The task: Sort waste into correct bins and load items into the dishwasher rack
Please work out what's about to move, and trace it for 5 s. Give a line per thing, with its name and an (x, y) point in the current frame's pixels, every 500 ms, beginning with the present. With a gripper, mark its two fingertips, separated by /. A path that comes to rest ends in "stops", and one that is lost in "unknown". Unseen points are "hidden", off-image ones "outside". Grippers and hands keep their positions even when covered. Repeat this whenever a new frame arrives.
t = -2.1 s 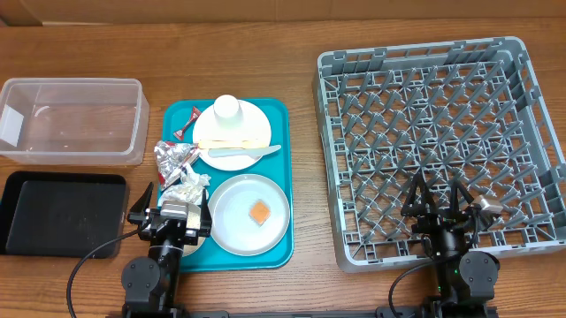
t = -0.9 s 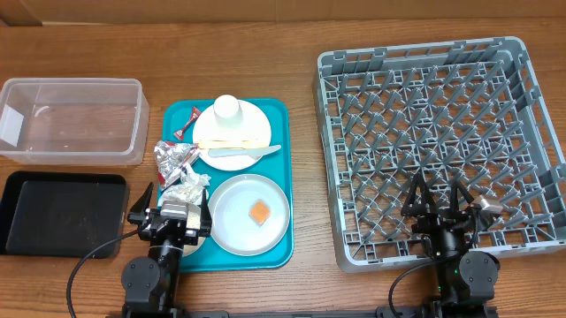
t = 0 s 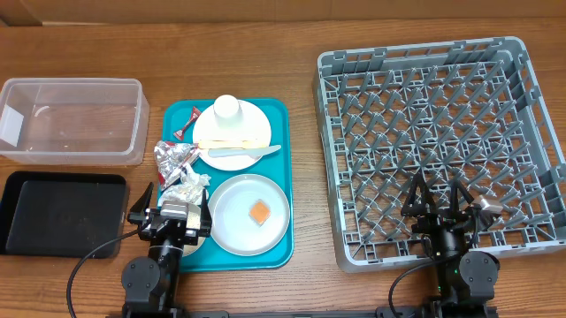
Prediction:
robot's left gripper: (153, 184)/(202, 190) (153, 184)/(202, 190) (160, 183)/(208, 191) (212, 193)/(243, 211) (179, 208)/(222, 220) (170, 206)/(217, 216) (173, 223)/(217, 212) (183, 232)/(227, 218) (181, 231)/(225, 215) (185, 239)/(227, 224) (193, 238)/(223, 227)

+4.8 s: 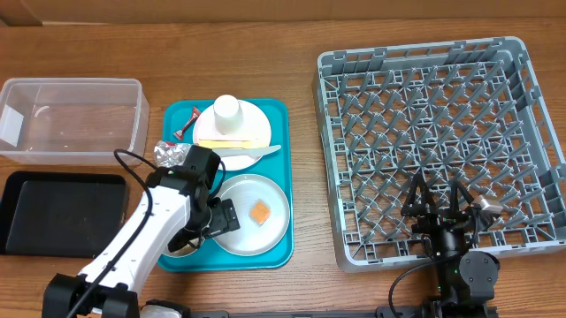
small white bowl: (180, 230) (180, 230) (180, 235) (179, 242) (175, 241) (155, 205) (112, 200) (83, 193) (71, 187) (62, 183) (56, 184)
white rice: (183, 230) (183, 230) (181, 237) (180, 245) (176, 244) (157, 208) (113, 203) (85, 196) (74, 193) (65, 192) (66, 204)
robot's left gripper: (187, 242)/(228, 227) (196, 234)/(214, 227) (202, 235)/(208, 233) (203, 234)/(204, 234) (200, 232)/(201, 232) (187, 192)/(187, 192) (127, 180)/(127, 180) (94, 169)/(94, 169) (91, 167)/(91, 167) (64, 172)/(64, 172) (50, 175)/(50, 175)

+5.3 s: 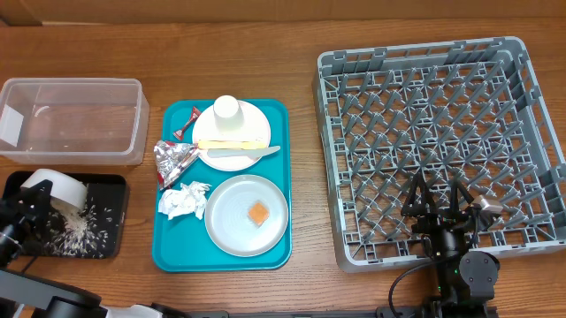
small white bowl: (56, 190) (51, 180) (55, 178) (77, 175) (139, 163) (177, 212) (181, 237) stops
robot's left gripper: (50, 182)/(50, 182) (42, 174)/(41, 174) (42, 174)/(42, 174) (64, 171)/(64, 171) (169, 157)/(169, 157) (202, 206)/(203, 206) (203, 225)/(206, 224) (200, 234)/(203, 233) (192, 225)/(203, 221) (156, 197)/(179, 184) (110, 181)/(147, 150)
robot's right gripper: (415, 175)/(454, 181) (415, 175)/(454, 181) (416, 175)/(454, 181) (416, 175)/(454, 181) (416, 175)/(454, 181) (416, 175)/(454, 181) (416, 175)/(454, 181) (416, 175)/(454, 181) (416, 175)/(454, 181) (416, 173)/(451, 177) (395, 193)/(396, 182)

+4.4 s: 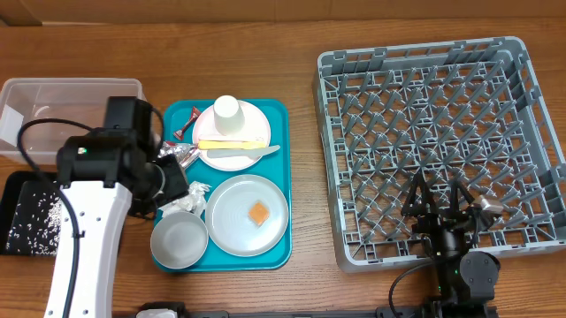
robot's left gripper: (167, 198)/(184, 189) (116, 187)/(150, 159) (89, 180)/(130, 144) (47, 184)/(85, 142) (49, 190)/(78, 143) stops
robot's right gripper: (416, 175)/(454, 181) (397, 186)/(399, 182) (402, 209)/(409, 186) (394, 163)/(415, 145) (270, 152)/(311, 134) (216, 185)/(258, 172) (201, 225)/(240, 213) (195, 247)/(226, 234) (199, 246)/(221, 237) (203, 243)/(215, 239) (207, 241)/(211, 240)

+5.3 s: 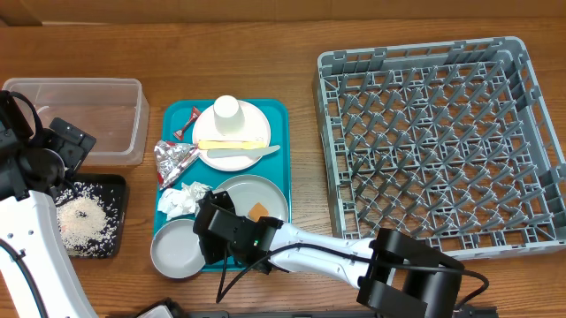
small white bowl: (180, 249) (192, 223) (297, 139) (433, 87) hidden hidden (465, 94) (427, 105) (415, 117) (414, 119) (411, 121)
robot's right gripper: (209, 240)/(209, 240) (222, 217)/(222, 217) (302, 142)/(303, 142) (467, 101)/(468, 101) (509, 104)/(510, 104) (492, 108)/(494, 109) (479, 109)/(481, 110) (436, 124)/(438, 124) (422, 80)/(445, 88) (408, 96)/(412, 98) (429, 115)/(434, 117)

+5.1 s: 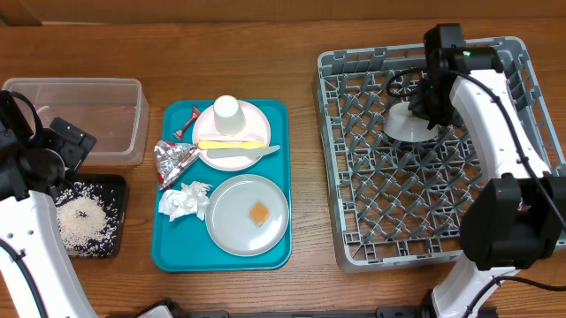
robot's left gripper: (51, 189)/(80, 142) (51, 189)/(80, 142) (51, 189)/(80, 142) (51, 189)/(80, 142) (51, 189)/(80, 142) (59, 189)/(86, 142) (111, 203)/(139, 159) (153, 213)/(188, 176) (176, 208)/(205, 174) (190, 205)/(203, 192) (192, 198)/(192, 198)
robot's right gripper: (431, 117)/(436, 119) (433, 131)/(433, 131) (436, 84)/(485, 106) (532, 89)/outside (548, 95)/outside stops

